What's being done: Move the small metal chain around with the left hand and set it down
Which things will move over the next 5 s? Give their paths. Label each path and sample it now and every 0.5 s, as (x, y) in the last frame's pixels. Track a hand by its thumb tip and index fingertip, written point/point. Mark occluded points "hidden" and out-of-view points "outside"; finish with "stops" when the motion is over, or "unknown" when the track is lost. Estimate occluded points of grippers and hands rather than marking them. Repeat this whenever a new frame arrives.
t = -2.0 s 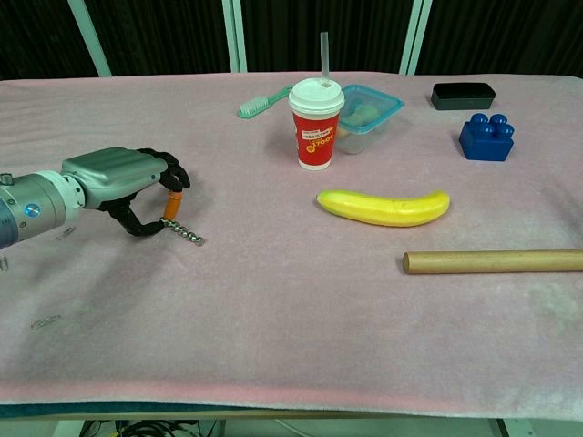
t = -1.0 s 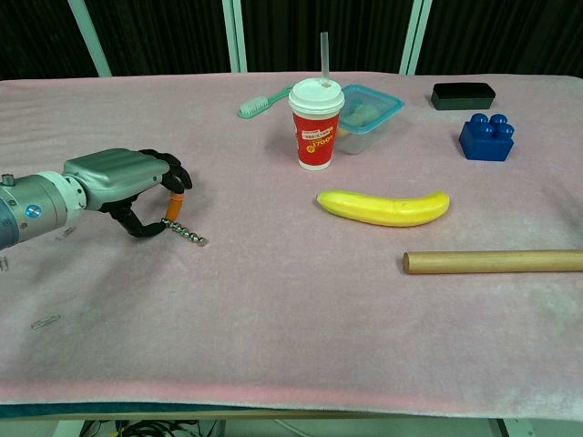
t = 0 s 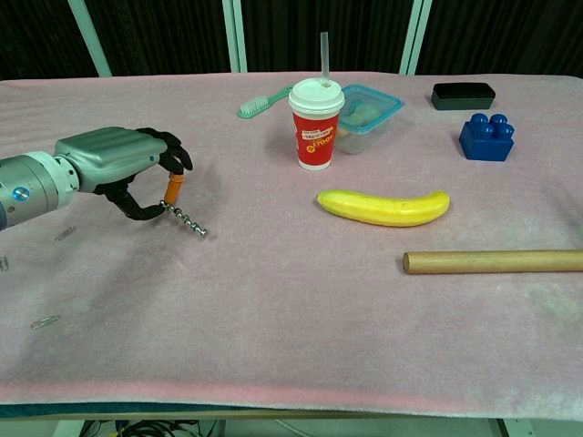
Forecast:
small metal bead chain: (183, 218) (159, 192) (110, 161) (68, 144) (77, 138) (101, 152) (106, 151) (73, 134) (12, 151) (18, 156) (42, 164)
metal paper clip: hidden hidden (114, 184) (114, 184) (114, 184) (114, 184) (116, 178) (83, 159) (23, 177) (27, 180) (49, 184)
left robot hand: (164, 208)/(169, 203) (140, 176)/(145, 172) (93, 139)/(101, 135) (53, 119)/(61, 117) (64, 116)/(72, 113) (91, 129)/(98, 127) (96, 129)/(103, 126) (61, 112)/(70, 110) (0, 130)/(7, 127) (5, 136)/(13, 133) (32, 142)/(40, 139)

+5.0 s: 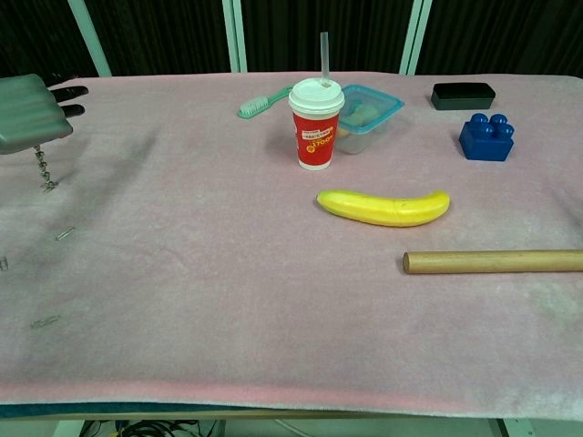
small metal bead chain: (42, 164) (49, 147) (45, 176) (58, 197) (63, 197) (26, 194) hidden (1, 249) (8, 230) (30, 231) (51, 265)
metal paper clip: (49, 184) (58, 169) (54, 200) (67, 224) (74, 224) (41, 222) (8, 245) (7, 261) (20, 255) (46, 261) (63, 295)
metal paper clip: (50, 188) (61, 173) (56, 203) (66, 224) (71, 225) (37, 222) (6, 246) (3, 261) (16, 255) (40, 262) (57, 297)
metal paper clip: (66, 234) (66, 234) (66, 234) (62, 235) (61, 227) (25, 226) hidden hidden (6, 256) (29, 264) (45, 298)
metal paper clip: (4, 264) (4, 264) (4, 264) (4, 264) (4, 264) (4, 264) (4, 264) (2, 264) (11, 257) (35, 263) (51, 299)
left robot hand: (32, 142)/(40, 139) (36, 125)/(45, 122) (32, 152)/(42, 149) (48, 174)/(57, 171) (51, 174)/(61, 171) (12, 170)/(22, 167) (0, 194)/(2, 190) (0, 214)/(0, 210) (1, 204)/(3, 200) (14, 205)/(24, 201) (40, 239)/(50, 235)

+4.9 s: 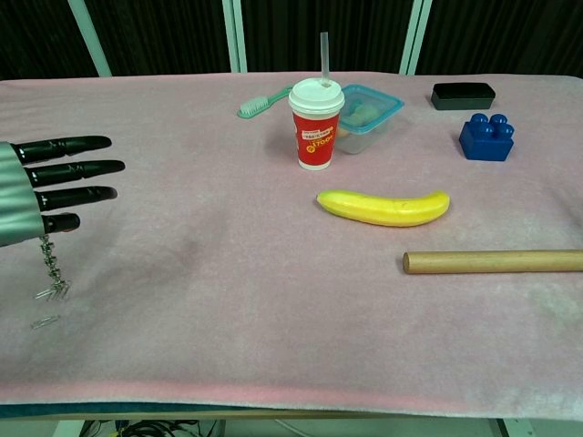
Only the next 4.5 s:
small metal bead chain: (51, 260) (51, 284) (46, 295) (49, 276) (57, 221) (98, 175) (160, 174) (171, 197) (153, 208) (154, 216)
metal paper clip: (64, 290) (60, 313) (55, 322) (61, 304) (76, 251) (122, 203) (184, 198) (195, 218) (179, 225) (176, 223)
metal paper clip: (57, 292) (54, 316) (49, 324) (55, 306) (70, 253) (118, 205) (181, 200) (193, 220) (177, 227) (175, 227)
metal paper clip: (46, 293) (43, 315) (37, 323) (44, 306) (61, 256) (111, 212) (177, 206) (189, 225) (172, 227) (169, 227)
metal paper clip: (52, 294) (48, 318) (44, 325) (50, 307) (66, 255) (115, 208) (179, 202) (191, 222) (175, 227) (173, 227)
metal paper clip: (46, 321) (46, 321) (39, 326) (46, 308) (64, 257) (112, 211) (177, 205) (189, 225) (173, 228) (171, 228)
left robot hand: (39, 234)/(49, 229) (41, 260)/(51, 256) (38, 274)/(48, 269) (39, 254)/(49, 249) (40, 197)/(49, 192) (76, 154)/(84, 150) (137, 158)/(144, 152) (150, 182)/(156, 177) (129, 198)/(137, 188) (118, 192)/(158, 123)

